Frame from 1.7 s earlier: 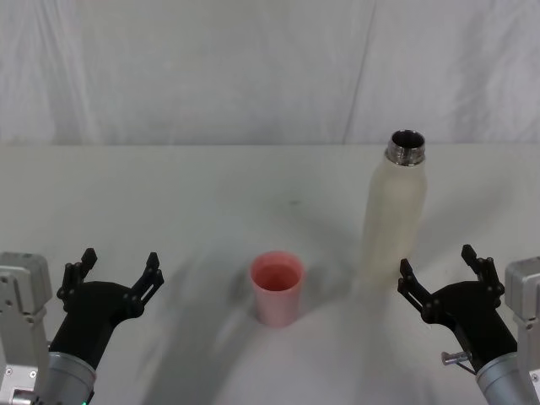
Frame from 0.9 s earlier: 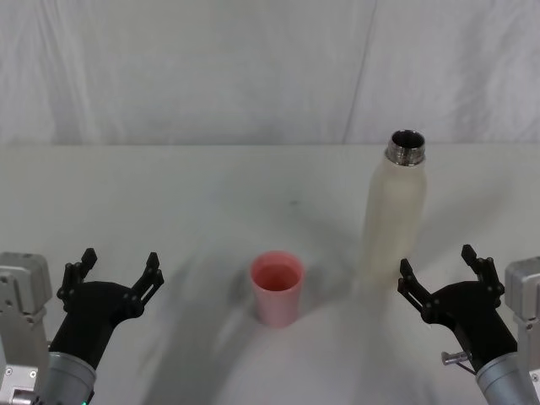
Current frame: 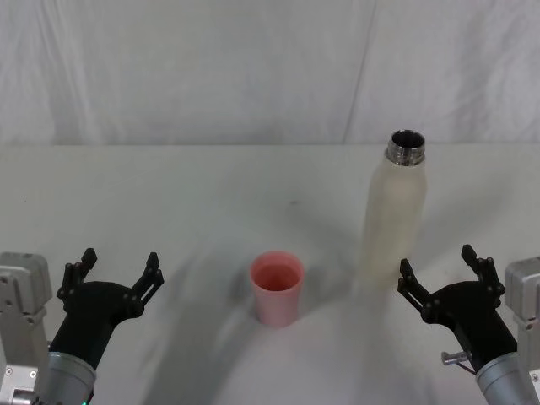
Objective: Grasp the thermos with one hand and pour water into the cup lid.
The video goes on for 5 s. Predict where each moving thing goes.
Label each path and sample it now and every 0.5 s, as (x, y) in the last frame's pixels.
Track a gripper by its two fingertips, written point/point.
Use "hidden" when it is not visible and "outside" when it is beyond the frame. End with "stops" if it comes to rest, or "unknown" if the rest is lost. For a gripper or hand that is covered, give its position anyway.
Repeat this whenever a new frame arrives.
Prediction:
robot's right gripper: (404, 257)/(463, 246) (404, 257)/(463, 246) (404, 257)/(463, 246) (404, 257)/(463, 246) (404, 256)/(462, 244) (399, 246)/(455, 236) (389, 242)/(442, 230) (380, 242)/(432, 230) (376, 238)/(426, 227) (366, 231)/(414, 221) (364, 227)/(412, 217)

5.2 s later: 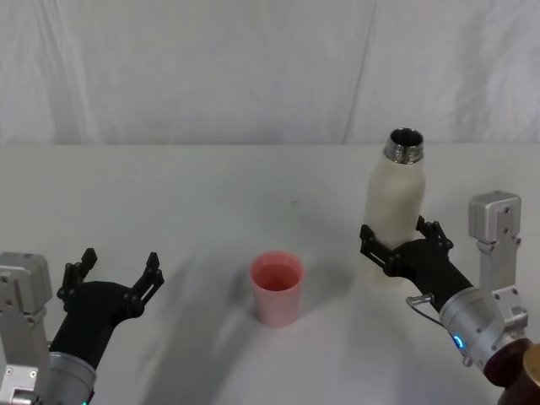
cream thermos bottle: (392, 213) (391, 212) (391, 212) (391, 212) (391, 211) (396, 202) (404, 187) (404, 183) (400, 185) (397, 188) (396, 189)
robot's right gripper: (362, 224)/(410, 214) (358, 220)/(406, 210) (359, 220)/(405, 210) (360, 220)/(405, 210) (360, 220)/(405, 210) (363, 213)/(410, 202) (375, 201)/(424, 185) (373, 203)/(422, 179) (371, 209)/(420, 178) (378, 208)/(426, 172) (381, 211)/(425, 171)

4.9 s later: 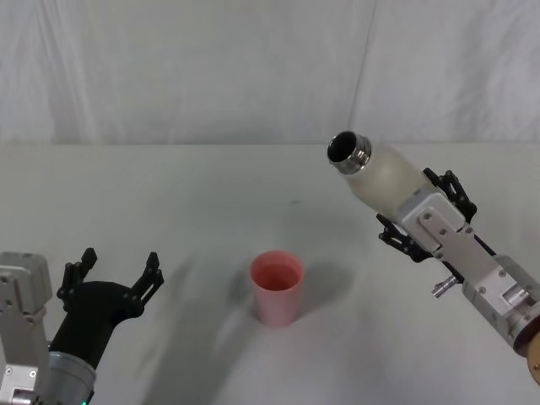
cream thermos bottle: (396, 189) (397, 189) (395, 202) (390, 212) (385, 214) (380, 215) (375, 218) stops
robot's right gripper: (380, 211)/(425, 171) (387, 212)/(428, 169) (387, 218)/(424, 174) (379, 230)/(408, 184) (377, 230)/(401, 182) (375, 229)/(396, 182) (371, 231)/(388, 184) (370, 232)/(386, 185) (371, 232)/(385, 186) (372, 228)/(385, 182) (373, 227)/(384, 181)

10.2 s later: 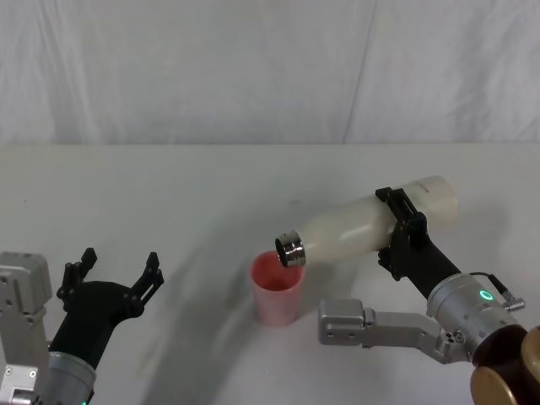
cream thermos bottle: (371, 224) (368, 223) (370, 214) (379, 196) (391, 183) (408, 177) (419, 179) (420, 185) (415, 193) (408, 198) (403, 200)
robot's right gripper: (371, 235)/(379, 190) (366, 237)/(378, 190) (362, 231)/(385, 184) (367, 217)/(406, 174) (369, 204)/(417, 169) (377, 195)/(428, 173) (388, 191)/(438, 178) (387, 196)/(436, 186) (382, 204)/(430, 195) (378, 208)/(425, 198) (374, 213)/(421, 204)

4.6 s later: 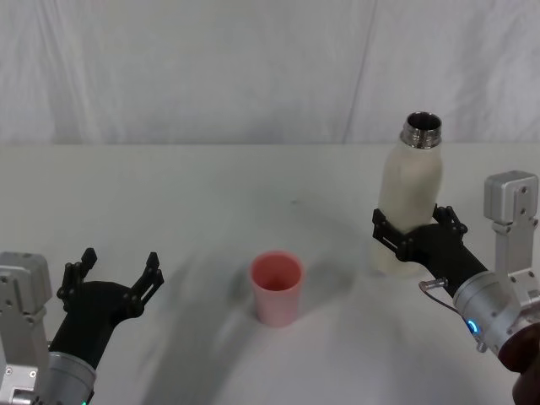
cream thermos bottle: (407, 199) (402, 200) (398, 202) (397, 202) (397, 204) (397, 206) stops
robot's right gripper: (376, 208)/(423, 199) (374, 213)/(420, 204) (368, 210)/(414, 201) (366, 210)/(412, 201) (366, 212)/(412, 203) (367, 213)/(413, 204) (367, 213)/(412, 204) (366, 213)/(414, 203) (366, 213)/(414, 203) (367, 215)/(414, 206) (367, 220)/(414, 210)

